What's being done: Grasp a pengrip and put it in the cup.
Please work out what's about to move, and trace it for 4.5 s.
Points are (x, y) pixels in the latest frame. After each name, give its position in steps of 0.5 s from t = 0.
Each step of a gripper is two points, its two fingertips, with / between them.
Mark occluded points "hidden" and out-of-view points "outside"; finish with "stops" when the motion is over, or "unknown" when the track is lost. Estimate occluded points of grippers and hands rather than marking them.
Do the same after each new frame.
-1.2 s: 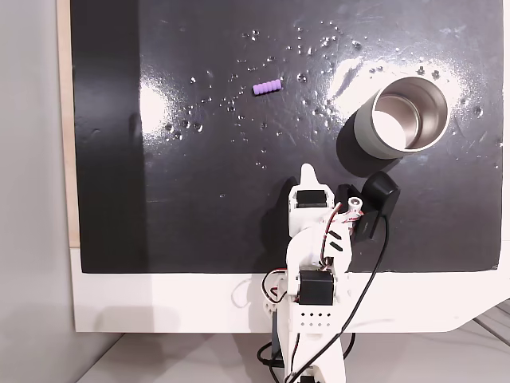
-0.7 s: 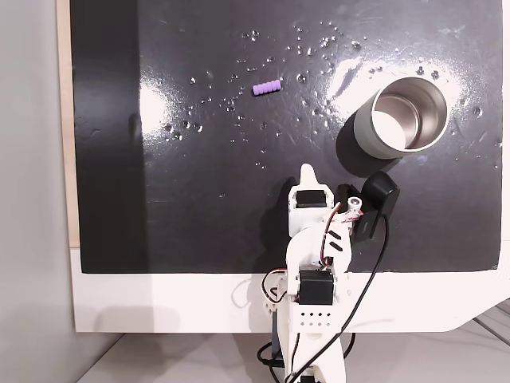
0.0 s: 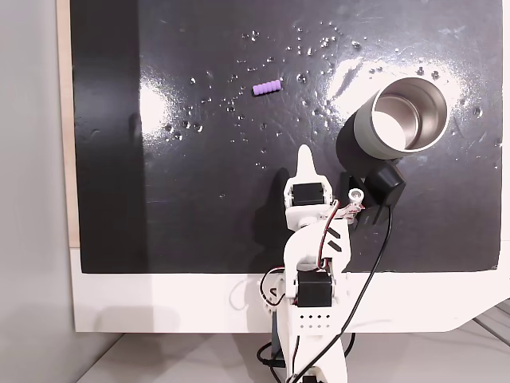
purple pen grip: (267, 87) (267, 87) (267, 87) hidden hidden hidden hidden hidden (300, 45) (369, 64)
gripper: (307, 151)/(307, 151) (294, 104)/(294, 104) (269, 82)/(269, 82) (262, 84)/(262, 84) (281, 91)/(281, 72) (275, 91)/(274, 68) (273, 93)/(272, 89) (272, 89)/(272, 88) (274, 55)/(274, 54) (377, 63)/(377, 62)

